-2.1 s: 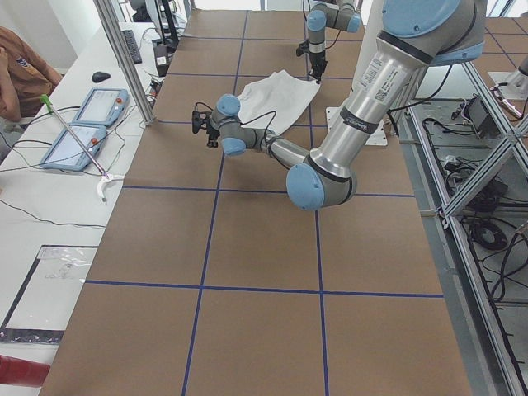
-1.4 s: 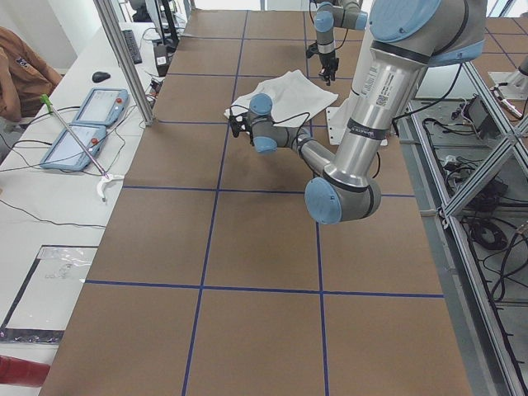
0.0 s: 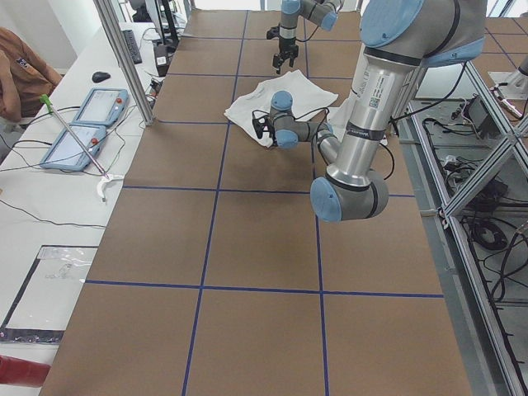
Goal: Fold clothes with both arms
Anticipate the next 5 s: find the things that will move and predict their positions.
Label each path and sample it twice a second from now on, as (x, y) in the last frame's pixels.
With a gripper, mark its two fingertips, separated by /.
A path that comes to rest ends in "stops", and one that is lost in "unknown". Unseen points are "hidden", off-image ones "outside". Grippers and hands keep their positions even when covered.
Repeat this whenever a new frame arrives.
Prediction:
white shirt: (280, 104) (278, 105) (268, 109) (258, 113) (247, 118) (246, 118) (246, 118) (246, 118) (246, 118) (247, 118) (250, 117)
robot's left gripper: (274, 145)/(271, 137) (264, 143)/(264, 143) (229, 139)/(229, 138) (199, 135)/(198, 134) (196, 134)/(195, 125) (196, 134)/(196, 124) (197, 136)/(196, 125) (197, 139)/(197, 129) (198, 142)/(197, 132) (203, 138)/(202, 127) (246, 136)/(243, 124)
robot's right gripper: (279, 75)/(290, 68) (279, 74)/(291, 67) (280, 76)/(291, 70) (281, 81)/(292, 74) (281, 89)/(292, 82) (285, 96)/(295, 88) (287, 99)/(297, 92) (286, 101)/(296, 95) (287, 99)/(289, 98) (293, 97)/(293, 97) (299, 94)/(299, 94)

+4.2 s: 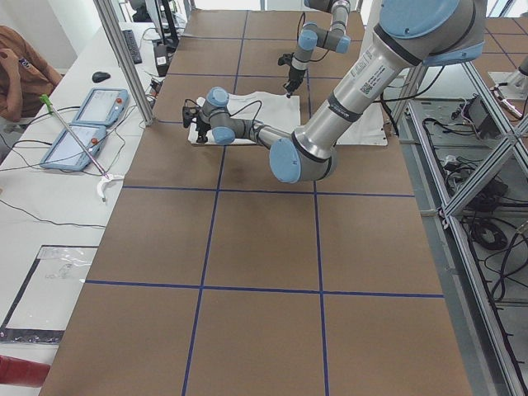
robot's left gripper: (198, 142)/(198, 131) (219, 137)/(217, 126) (271, 133)/(267, 121) (305, 135)/(299, 125) (310, 141)/(305, 131) (311, 139)/(308, 135) (308, 133)/(308, 133) (313, 111)/(313, 111) (296, 100)/(296, 99) (258, 109)/(258, 109) (238, 113)/(238, 113)
robot's right gripper: (288, 98)/(289, 98) (297, 96)/(298, 96) (299, 94)/(300, 94) (300, 94)/(300, 94) (300, 94)/(300, 94) (300, 94)/(300, 94) (300, 94)/(300, 94) (303, 88)/(303, 88) (293, 77)/(294, 77) (263, 79)/(263, 79) (244, 81)/(244, 81)

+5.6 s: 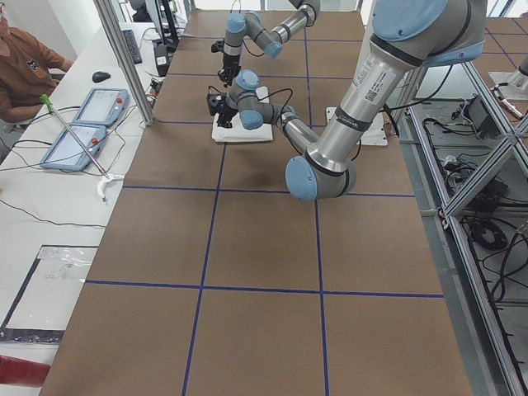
robot's left gripper: (220, 125)/(220, 124) (202, 139)/(200, 126) (193, 154)/(197, 141) (182, 186)/(192, 173) (173, 225)/(189, 204) (169, 258)/(187, 234) (179, 274)/(194, 247) (186, 267)/(201, 240) (198, 255)/(213, 228) (207, 250)/(222, 224) (206, 246)/(222, 221)
robot's right gripper: (228, 87)/(229, 87) (211, 77)/(220, 70) (213, 61)/(220, 53) (224, 33)/(228, 26) (238, 19)/(239, 12) (242, 12)/(243, 5) stops

